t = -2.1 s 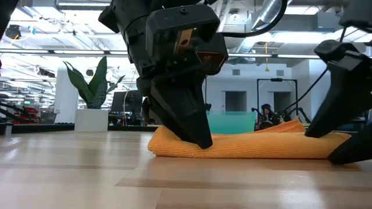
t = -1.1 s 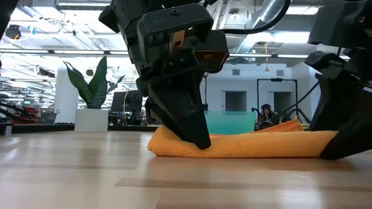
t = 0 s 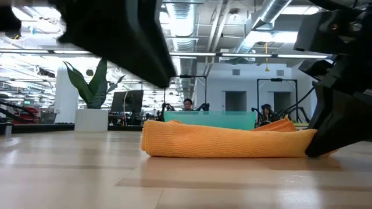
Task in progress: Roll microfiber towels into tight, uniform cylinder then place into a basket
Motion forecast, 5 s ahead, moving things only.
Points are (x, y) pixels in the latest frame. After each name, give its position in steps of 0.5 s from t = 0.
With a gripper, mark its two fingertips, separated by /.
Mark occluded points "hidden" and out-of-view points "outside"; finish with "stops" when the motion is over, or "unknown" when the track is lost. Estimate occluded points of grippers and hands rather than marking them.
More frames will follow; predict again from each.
orange microfiber towel: (237, 140) (238, 141) (239, 142) (242, 143) (244, 144) (247, 146) (257, 138) (263, 140) (251, 130) (247, 128) (242, 137)
robot's left gripper: (173, 80)/(166, 89) (191, 65)/(186, 74) (176, 137)/(171, 151) (174, 139)/(174, 150) (171, 151)/(171, 153) (137, 153)/(137, 154) (122, 119)/(121, 118) (151, 143)/(152, 144) (143, 153)/(144, 153) stops
robot's right gripper: (311, 155)/(309, 152) (310, 156)/(308, 153) (311, 156)/(309, 153) (313, 158)/(311, 155) (315, 158)/(313, 156) outside/(371, 162) outside outside outside (309, 94)/(293, 89) (269, 124)/(266, 119)

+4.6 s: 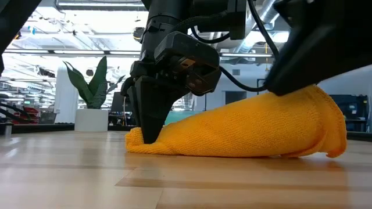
orange microfiber towel: (247, 128) (241, 139) (238, 144) (239, 144) (245, 144) (248, 142) (251, 143) (254, 144) (251, 145) (249, 146) (256, 147)
robot's left gripper: (145, 153)/(146, 154) (144, 153)/(145, 153) (143, 153)/(144, 153) (142, 153)/(145, 154) (146, 147)/(146, 149) (143, 107)/(138, 110) (171, 106)/(165, 114) (185, 140)/(182, 150) (168, 156)/(169, 165) (157, 164)/(161, 172) (173, 167)/(182, 174)
robot's right gripper: (277, 84)/(269, 80) (277, 138)/(274, 134) (284, 147)/(280, 143) (290, 151)/(285, 146) (292, 153)/(287, 148) (296, 154)/(290, 149) (298, 154)/(293, 149) (299, 155)/(293, 150) (299, 155)/(294, 150) (306, 158)/(294, 146) (326, 160)/(311, 147)

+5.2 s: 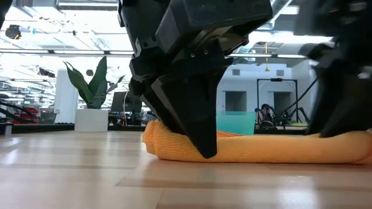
orange microfiber towel: (260, 147) (260, 143) (260, 143) (260, 143) (260, 144) (256, 143) (250, 142) (250, 142) (254, 142) stops
robot's left gripper: (178, 166)/(188, 173) (183, 166)/(193, 172) (184, 166)/(195, 171) (185, 165)/(195, 171) (185, 165)/(195, 171) (185, 165)/(195, 171) (174, 122)/(177, 129) (164, 94)/(160, 108) (173, 135)/(172, 150) (161, 164)/(160, 172) (130, 154)/(129, 155)
robot's right gripper: (333, 145)/(319, 133) (367, 94)/(350, 84) (360, 120)/(339, 110) (367, 130)/(320, 104) (349, 168)/(310, 136) (331, 160)/(324, 155) (326, 162)/(321, 157) (325, 163)/(320, 158) (326, 163)/(321, 159) (326, 163)/(322, 160) (358, 163)/(350, 159)

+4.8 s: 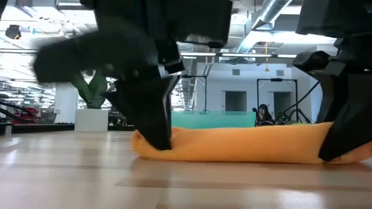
orange microfiber towel: (254, 145) (255, 144) (256, 144) (254, 145) (245, 137) (239, 135) (232, 142) (227, 145) (225, 144) stops
robot's left gripper: (149, 165)/(148, 167) (121, 106)/(120, 105) (145, 135)/(146, 135) (143, 152)/(144, 152) (137, 152)/(137, 153) (138, 153)/(138, 153) (136, 153)/(137, 153) (133, 153)/(134, 153) (132, 135)/(129, 138) (157, 53)/(155, 53) (146, 89)/(147, 93)
robot's right gripper: (337, 161)/(331, 157) outside outside outside/(371, 158) outside (336, 64)/(310, 60) (297, 131)/(286, 124) (302, 165)/(290, 154) (304, 164)/(291, 154) (313, 166)/(298, 155) (314, 167)/(299, 155)

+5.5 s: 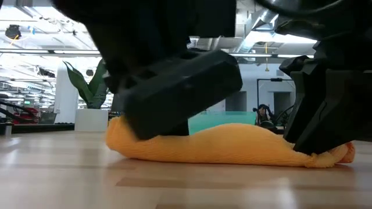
robot's left gripper: (181, 144)/(181, 144) (168, 165)/(168, 166) (170, 166)/(170, 167) stops
robot's right gripper: (315, 167)/(299, 156) (313, 167)/(298, 156) (320, 88)/(303, 85) (283, 35)/(278, 38) (319, 116)/(308, 111) (341, 54)/(337, 53) (333, 63)/(331, 69) (300, 74)/(298, 79) (278, 94)/(273, 106) (259, 110)/(251, 126) (265, 149)/(253, 162)

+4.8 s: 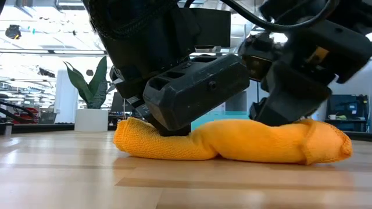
orange microfiber towel: (233, 141) (231, 142) (226, 142) (229, 143) (231, 142) (229, 144) (226, 143) (222, 140) (221, 138) stops
robot's left gripper: (170, 167)/(171, 167) (172, 163)/(172, 164) (167, 143)/(167, 143) (167, 146)/(168, 147) (168, 146)/(168, 146) (169, 146)/(169, 146) (169, 145)/(169, 145) (152, 138)/(153, 138) (106, 31)/(106, 31) (108, 59)/(108, 59) (179, 37)/(179, 37)
robot's right gripper: (262, 146)/(250, 158) (273, 158)/(265, 164) (271, 162)/(270, 163) (269, 152)/(259, 160) (267, 91)/(249, 116) (271, 139)/(253, 153) (275, 160)/(266, 166) (271, 163)/(269, 165) stops

